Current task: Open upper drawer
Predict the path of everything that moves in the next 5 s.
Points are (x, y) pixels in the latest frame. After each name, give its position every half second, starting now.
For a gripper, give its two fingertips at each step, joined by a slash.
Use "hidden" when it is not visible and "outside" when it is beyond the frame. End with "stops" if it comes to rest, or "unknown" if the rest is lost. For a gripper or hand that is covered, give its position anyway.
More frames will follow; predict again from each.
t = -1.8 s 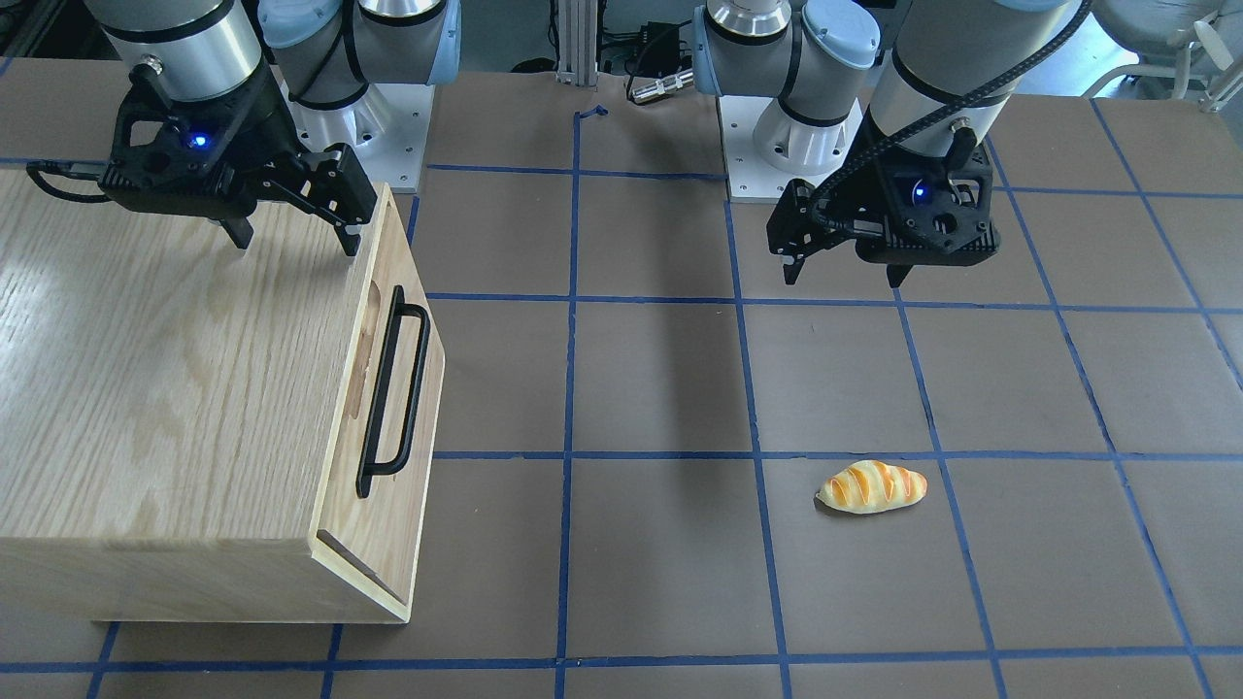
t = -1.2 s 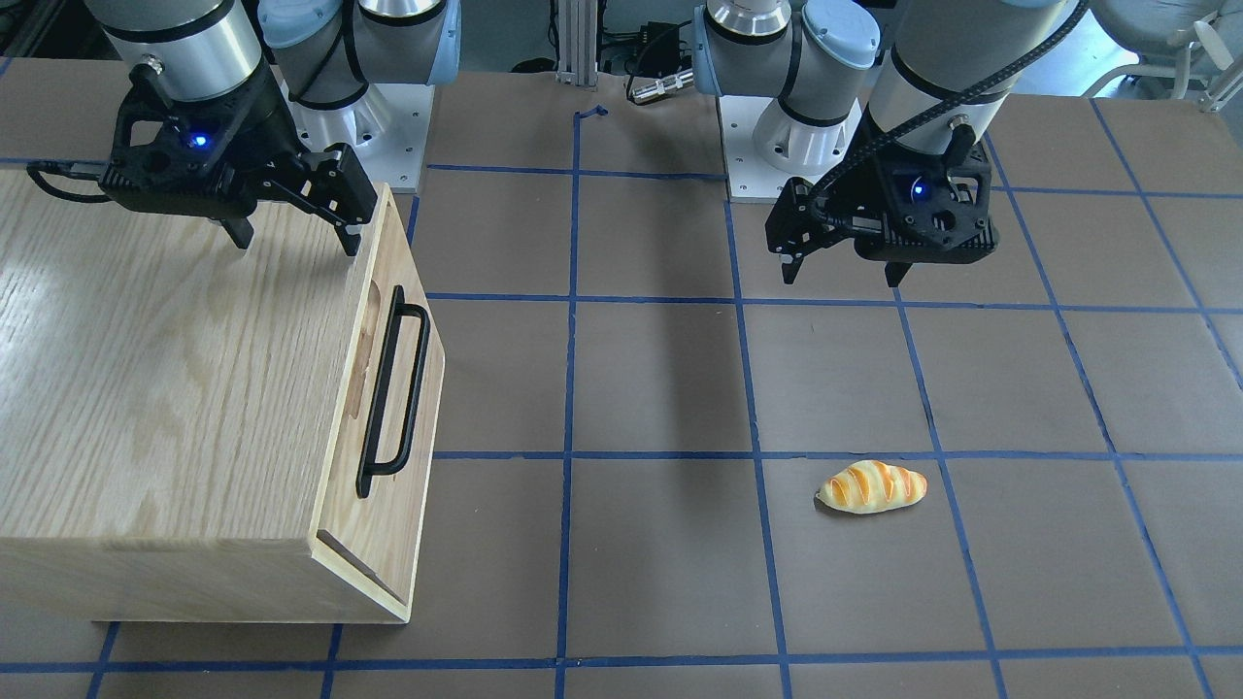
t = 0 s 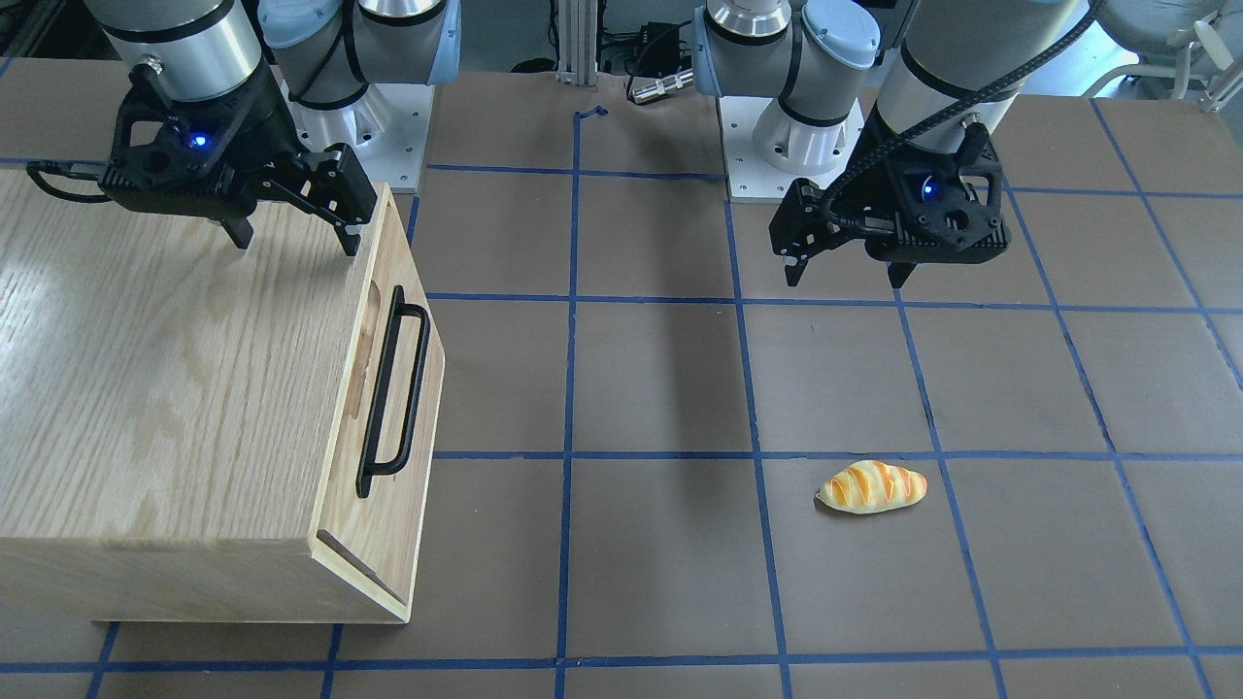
robot's left gripper: (887, 281)/(794, 280) (878, 291)/(786, 291) (823, 299)/(731, 300) (712, 320)/(620, 313) (637, 342)/(545, 328) (577, 363)/(485, 351) (538, 366)/(445, 358) (517, 372)/(424, 364) (503, 382)/(410, 374) stops

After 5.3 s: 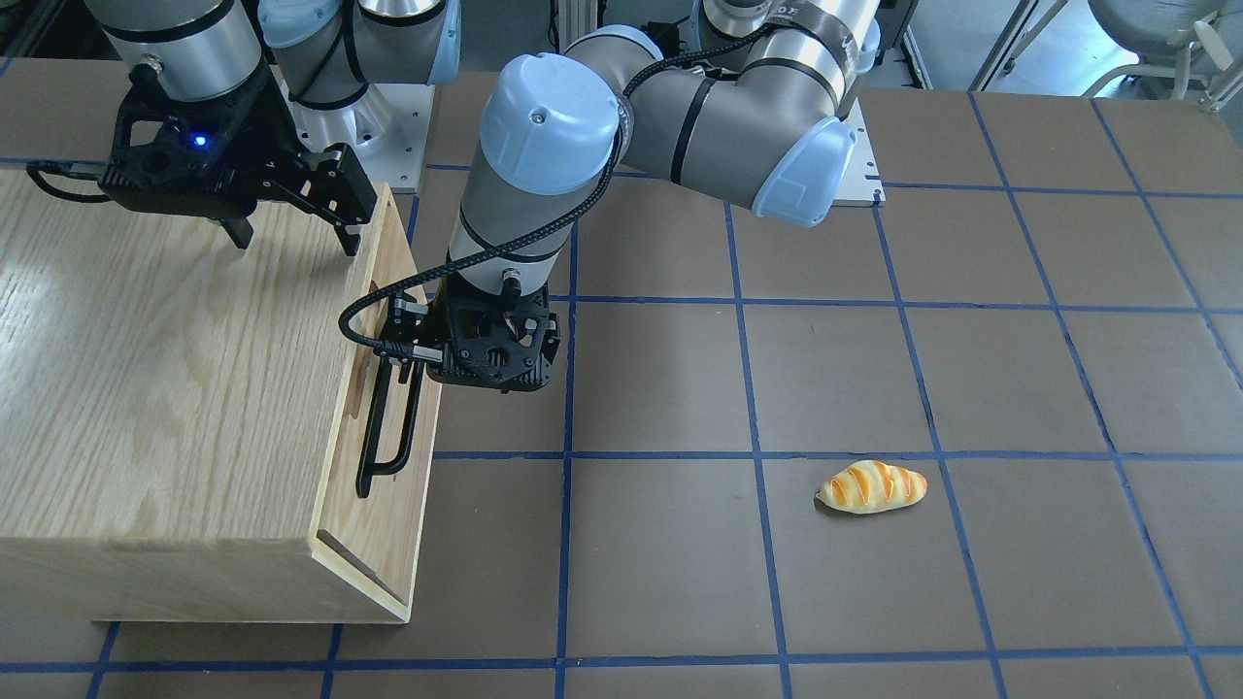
wooden drawer with black handle: (252, 392) (252, 392) (256, 392) (261, 392) (266, 392) (270, 392) (270, 392) (270, 392) (270, 392) (279, 392) (294, 392)
robot's left gripper: (499, 386)/(408, 378) (500, 389)/(409, 381) (505, 392)/(413, 382) (514, 396)/(421, 385) (521, 396)/(428, 383) (525, 397)/(432, 383) (538, 404)/(444, 391) (525, 398)/(430, 388) (522, 402)/(428, 392) (529, 408)/(436, 398) (545, 414)/(452, 403)

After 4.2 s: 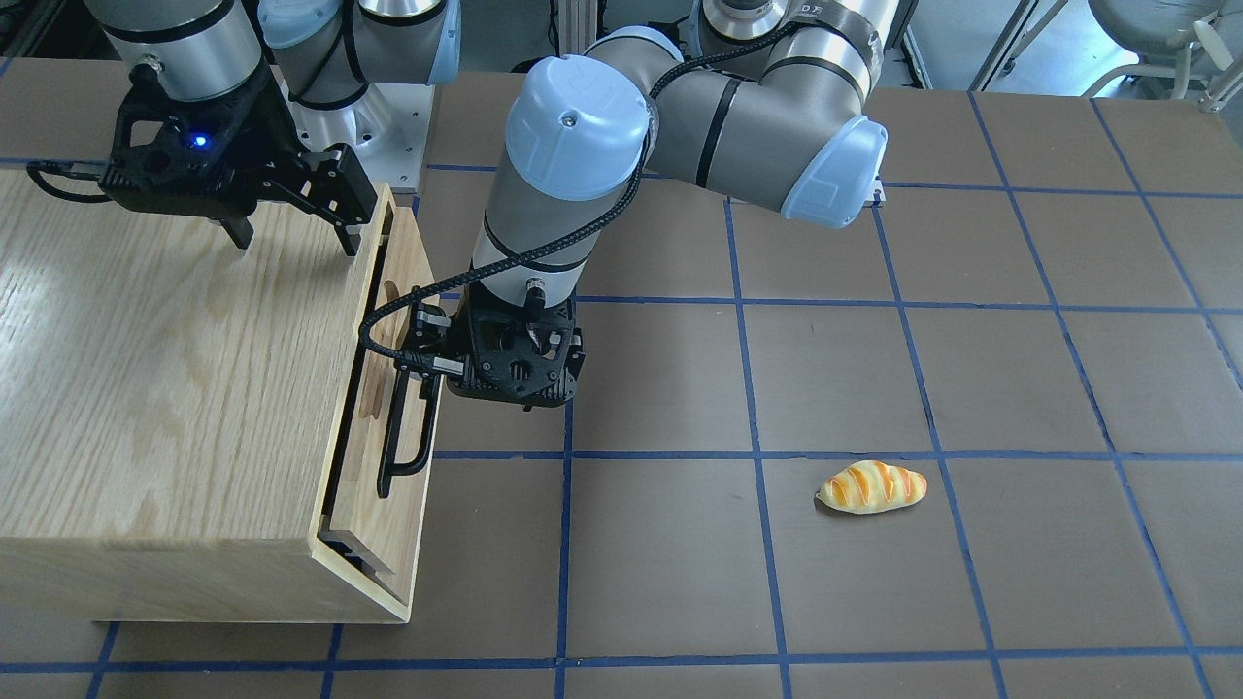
wooden drawer with black handle: (270, 392) (286, 392) (301, 392) (322, 392) (354, 392) (367, 392) (379, 392) (389, 392) (403, 392) (423, 392) (439, 392)
robot's left gripper: (523, 404)/(429, 394) (537, 410)/(444, 400) (549, 415)/(457, 404) (578, 424)/(486, 413) (604, 430)/(512, 419) (616, 436)/(524, 425) (634, 442)/(542, 432) (645, 444)/(553, 432) (654, 445)/(562, 433) (672, 454)/(579, 441) (693, 455)/(600, 444)

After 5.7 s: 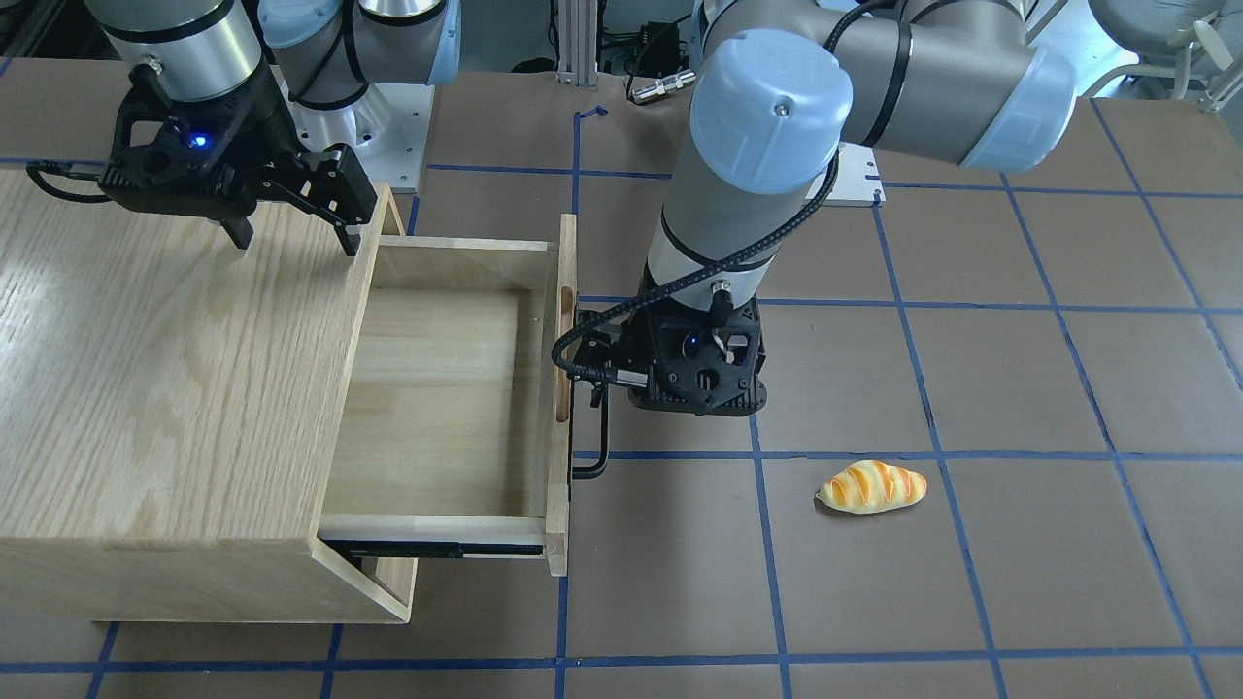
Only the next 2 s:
robot's left gripper: (695, 406)/(600, 400) (719, 348)/(618, 342) (815, 340)/(712, 338) (910, 308)/(804, 306) (910, 294)/(810, 287)

